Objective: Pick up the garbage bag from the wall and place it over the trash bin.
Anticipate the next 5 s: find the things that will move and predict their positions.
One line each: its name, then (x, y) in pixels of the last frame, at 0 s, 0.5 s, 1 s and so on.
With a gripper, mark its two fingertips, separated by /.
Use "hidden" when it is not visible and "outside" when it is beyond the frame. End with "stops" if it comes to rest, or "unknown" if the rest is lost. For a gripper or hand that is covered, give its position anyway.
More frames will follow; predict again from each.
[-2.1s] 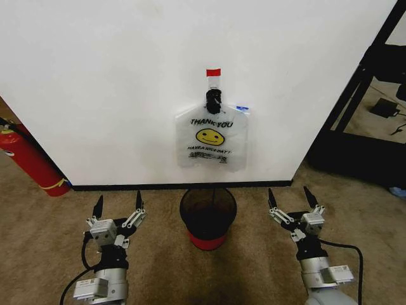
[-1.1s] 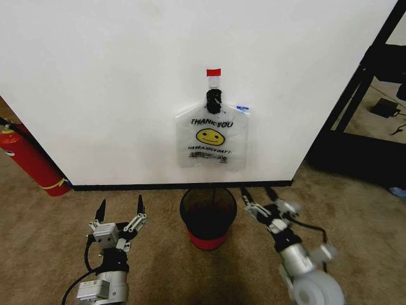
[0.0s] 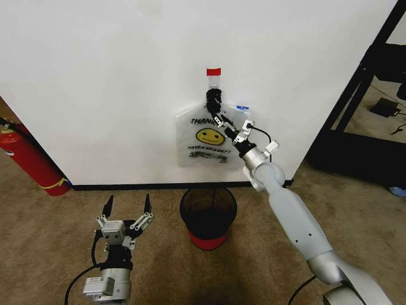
translucent smiley plastic bag with blue handles: (212, 136) (212, 136) (212, 136) (212, 136) (212, 136) (215, 136) (221, 140) (223, 152) (224, 151) (222, 149) (218, 143)
robot's left gripper: (113, 197)/(146, 195) (111, 197)/(145, 194) (108, 195)/(142, 193) (107, 194)/(142, 192) (110, 196)/(144, 194) (113, 195)/(146, 193) (118, 195)/(151, 193) (122, 194)/(154, 193) (124, 195)/(155, 193) (123, 193)/(155, 192) (136, 160)/(167, 167)
robot's right gripper: (222, 113)/(213, 110) (219, 108)/(211, 105) (217, 106)/(210, 103) (215, 104)/(213, 103) (218, 107)/(218, 107) (220, 131)/(220, 131) (221, 155)/(221, 155) (222, 185)/(222, 185) (227, 201)/(227, 201) (228, 202)/(227, 202) (226, 168)/(226, 168)

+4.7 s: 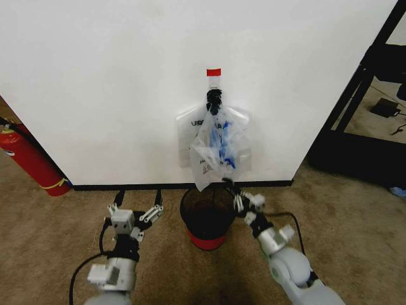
translucent smiley plastic bag with blue handles: (219, 147) (217, 141) (218, 144) (220, 145) (228, 140) (227, 142) (222, 139) (217, 136) (217, 138) stops
robot's left gripper: (126, 186)/(158, 187) (147, 149)/(178, 159) (198, 114)/(217, 135) (207, 126)/(219, 148) (216, 140)/(222, 152) (216, 143)/(216, 143) (201, 133)/(201, 133) (200, 135)/(201, 135) (200, 139)/(200, 139) (200, 141)/(200, 141) (197, 143)/(197, 143)
robot's right gripper: (231, 181)/(231, 181) (222, 165)/(222, 165) (232, 165)/(232, 165) (240, 163)/(240, 163) (239, 164)/(239, 164) (239, 163)/(239, 163) (249, 162)/(249, 162) (241, 172)/(241, 172) (218, 192)/(217, 192) (226, 180)/(212, 183) (270, 137)/(242, 149)

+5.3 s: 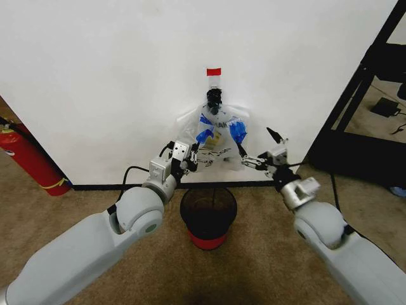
translucent smiley plastic bag with blue handles: (213, 139) (214, 139) (214, 140) (217, 142) (221, 139) (223, 138) (224, 138) (226, 139) (232, 145) (232, 146) (222, 139)
robot's left gripper: (197, 144)/(197, 144) (198, 144)/(198, 144) (198, 145)/(198, 145) (194, 145)/(197, 146) (182, 137)/(198, 145) (200, 111)/(222, 130) (202, 118)/(221, 137) (208, 124)/(220, 140) (203, 126)/(207, 131) (207, 124)/(207, 124) (203, 109)/(203, 109)
robot's right gripper: (266, 128)/(239, 141) (245, 124)/(226, 135) (240, 127)/(234, 130) (246, 127)/(246, 127) (250, 122)/(250, 122) (254, 123)/(254, 123) (254, 124)/(254, 124) (254, 124)/(253, 124) (254, 124)/(254, 124) (256, 123)/(256, 123) (264, 112)/(263, 112)

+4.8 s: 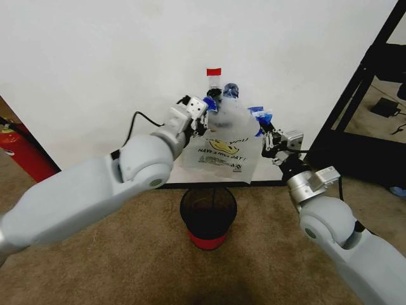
translucent smiley plastic bag with blue handles: (225, 138) (218, 141) (213, 159) (208, 175) (208, 188) (208, 201) (210, 213) (213, 222) stops
robot's left gripper: (204, 109)/(204, 109) (198, 106)/(198, 106) (193, 134)/(194, 134) (175, 158)/(175, 158) (178, 198)/(179, 198) (184, 206)/(184, 206) (176, 221)/(176, 221) (178, 237)/(178, 237) (180, 243)/(180, 243) (181, 242)/(181, 242) (182, 240)/(187, 242)
robot's right gripper: (262, 117)/(262, 117) (257, 111)/(257, 111) (246, 124)/(246, 124) (221, 141)/(221, 141) (235, 182)/(235, 182) (235, 194)/(234, 194) (246, 210)/(246, 210) (250, 219)/(250, 219) stops

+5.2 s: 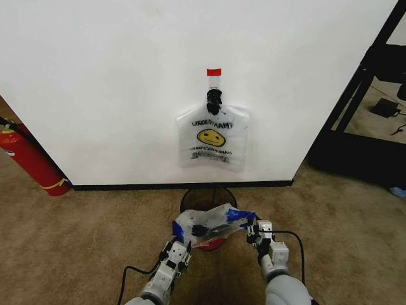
translucent smiley plastic bag with blue handles: (211, 225) (209, 225) (209, 225) (209, 224) (209, 226) (208, 227) (208, 227) (208, 227) (209, 227) (222, 226) (213, 218)
black mesh trash bin with red base: (208, 217) (208, 217) (208, 217) (208, 217) (208, 217) (208, 217) (208, 217) (208, 217) (209, 217) (214, 213) (200, 209)
robot's left gripper: (179, 237)/(190, 243) (174, 233)/(196, 247) (182, 233)/(207, 249) (179, 240)/(207, 258) (171, 208)/(200, 221) (168, 170)/(190, 181) (189, 172)/(206, 183) (195, 186)/(207, 196) (199, 189)/(204, 192) (198, 192)/(198, 192) (190, 191)/(190, 191)
robot's right gripper: (256, 216)/(250, 217) (270, 218)/(250, 220) (262, 218)/(238, 226) (260, 219)/(239, 234) (258, 214)/(237, 231) (270, 188)/(247, 201) (306, 183)/(279, 195) (306, 175)/(279, 188) (302, 176)/(275, 187) (298, 178)/(271, 189) (296, 179)/(270, 188)

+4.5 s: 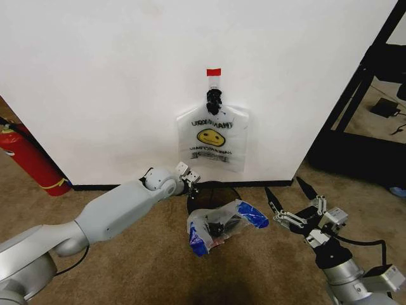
translucent smiley plastic bag with blue handles: (222, 226) (213, 218) (205, 211) (204, 208) (203, 211) (202, 214) stops
black mesh trash bin with red base: (214, 213) (200, 209) (189, 206) (187, 206) (185, 210) (184, 213) stops
robot's left gripper: (198, 192)/(198, 192) (190, 191)/(190, 191) (165, 190)/(166, 190) (161, 200)/(161, 200) (163, 206)/(163, 205) (163, 211)/(163, 211) (153, 204)/(165, 202) (153, 183)/(177, 193) (188, 197)/(207, 219) (195, 197)/(209, 220) (195, 199)/(206, 221)
robot's right gripper: (298, 178)/(271, 189) (296, 179)/(270, 188) (297, 181)/(271, 186) (296, 184)/(270, 189) (295, 186)/(268, 193) (294, 188)/(267, 194) (294, 187)/(267, 193) (304, 181)/(275, 185) (326, 180)/(296, 177) stops

